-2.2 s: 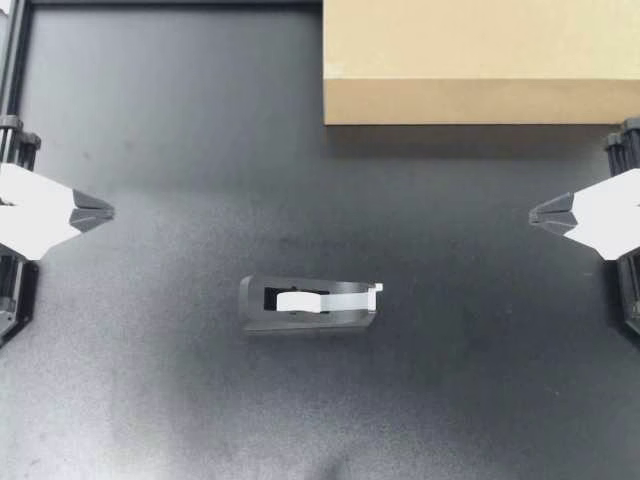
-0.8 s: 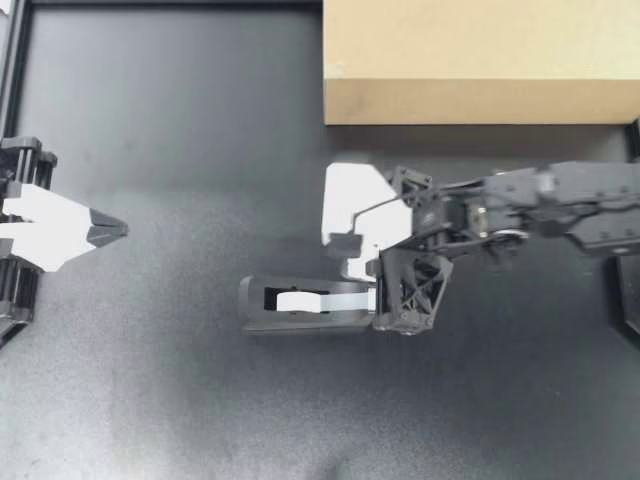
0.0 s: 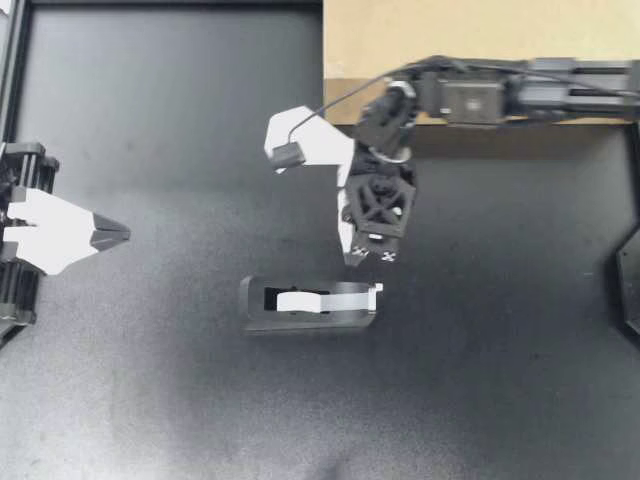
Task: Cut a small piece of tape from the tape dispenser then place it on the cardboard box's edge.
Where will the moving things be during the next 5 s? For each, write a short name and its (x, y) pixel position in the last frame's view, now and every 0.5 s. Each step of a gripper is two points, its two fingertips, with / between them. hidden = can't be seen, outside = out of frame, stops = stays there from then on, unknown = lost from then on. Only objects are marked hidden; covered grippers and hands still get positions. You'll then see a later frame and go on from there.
small piece of white tape: (349, 301) (349, 301) (349, 301) (349, 301) (357, 300) (371, 297) (384, 296) (396, 297) (398, 290) (388, 262) (355, 246)
robot's left gripper: (129, 228)/(129, 228) (132, 229)/(132, 229) (135, 230)/(135, 230) (135, 230)/(135, 230) (135, 230)/(135, 230) (135, 230)/(135, 230) (135, 230)/(135, 230) (136, 230)/(136, 230) (157, 218)/(155, 250) (240, 222)/(239, 258) (298, 222)/(298, 265)
robot's right gripper: (355, 256)/(355, 251) (349, 281)/(350, 259) (347, 291)/(349, 271) (350, 309)/(352, 289) (351, 293)/(351, 290) (361, 289)/(361, 289) (395, 292)/(395, 292) (399, 291)/(399, 291) (398, 285)/(398, 285) (392, 254)/(392, 254) (354, 238)/(354, 238)

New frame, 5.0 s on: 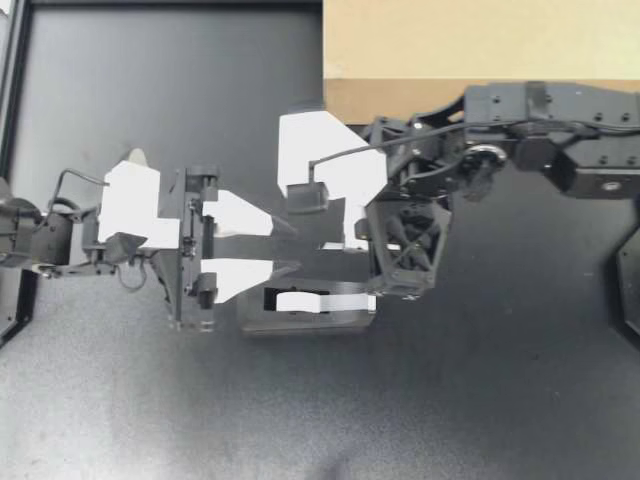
small piece of white tape: (355, 246) (333, 237) (330, 237) (327, 236) (324, 236) (316, 237) (320, 171) (330, 81) (329, 74) (328, 68) (328, 64)
robot's left gripper: (298, 222)/(298, 265) (302, 217)/(302, 261) (302, 218)/(303, 260) (304, 233)/(304, 236) (303, 234)/(303, 234) (302, 235)/(302, 235) (304, 166)/(305, 166) (323, 70)/(323, 70) (322, 61)/(322, 61) stops
robot's right gripper: (354, 238)/(354, 238) (327, 227)/(327, 227) (318, 228)/(318, 228) (318, 228)/(318, 228) (318, 232)/(318, 224) (319, 250)/(318, 203) (354, 205)/(357, 158) (379, 125)/(388, 95) (371, 70)/(373, 66) (349, 70)/(351, 67) (346, 68)/(347, 66)

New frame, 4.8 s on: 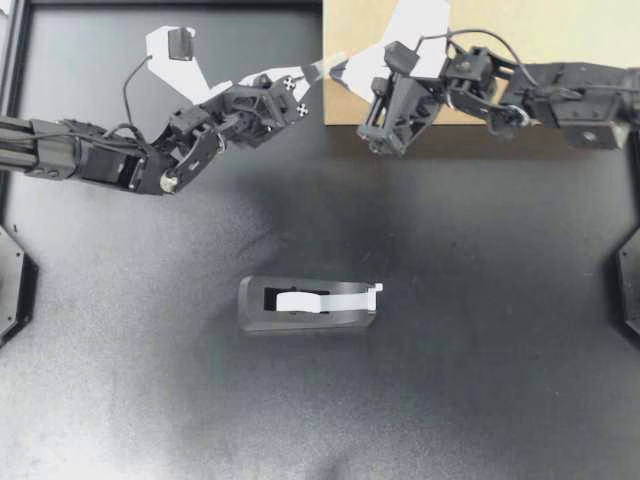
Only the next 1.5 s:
robot's left gripper: (319, 61)/(319, 61) (319, 62)/(319, 61) (319, 62)/(319, 62) (301, 70)/(323, 67)
robot's right gripper: (344, 71)/(346, 68) (343, 63)/(345, 61) (334, 57)/(336, 54) (332, 54)/(334, 51)

